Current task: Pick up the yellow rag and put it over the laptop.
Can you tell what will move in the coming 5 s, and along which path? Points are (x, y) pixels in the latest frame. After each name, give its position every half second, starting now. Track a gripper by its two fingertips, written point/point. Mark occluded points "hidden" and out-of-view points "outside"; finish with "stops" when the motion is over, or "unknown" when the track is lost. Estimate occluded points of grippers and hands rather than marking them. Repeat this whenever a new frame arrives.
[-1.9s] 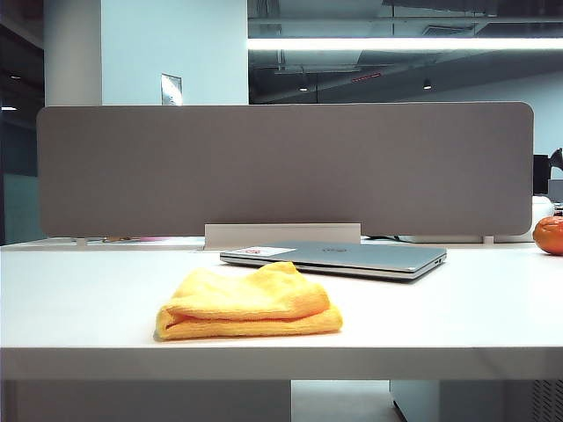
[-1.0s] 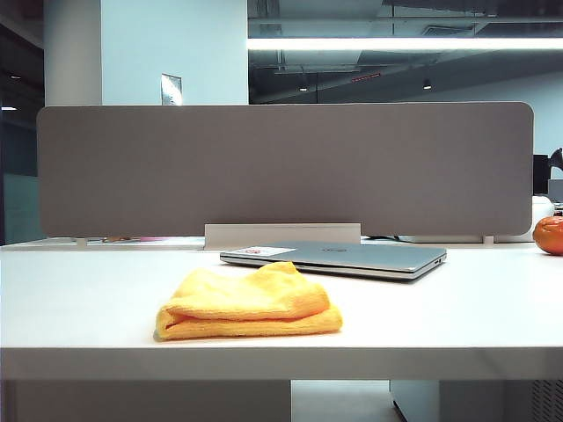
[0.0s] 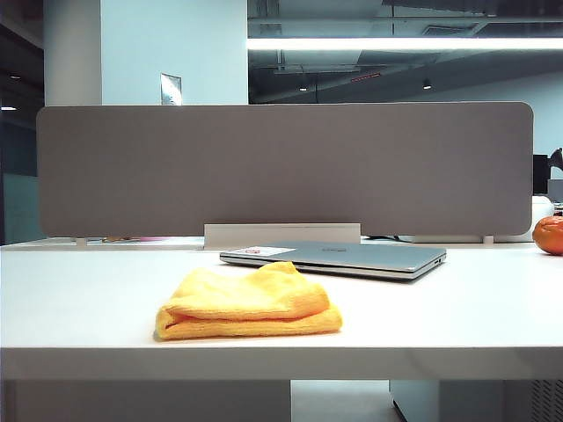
yellow rag: (250, 304) (250, 304) (250, 304) (250, 304) (255, 304) (299, 282) (326, 176) (330, 181) (324, 226) (323, 239) (322, 241)
robot's left gripper: outside outside (56, 133)/(60, 131) (138, 264)/(177, 246) (158, 318)/(229, 281) (251, 269)/(255, 267) (313, 73)/(316, 71) (330, 137)/(333, 136) (329, 215)/(332, 214) (287, 224)/(337, 207) (271, 173)/(276, 172)

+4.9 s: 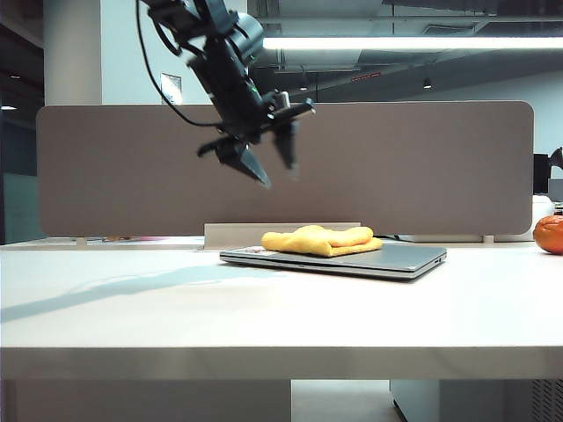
robot's left gripper: (269, 186)/(297, 176) (245, 128)/(248, 128) (198, 74)/(201, 74) (126, 55)/(130, 55) (47, 102)/(52, 102) (12, 125)/(16, 124) outside outside outside outside outside

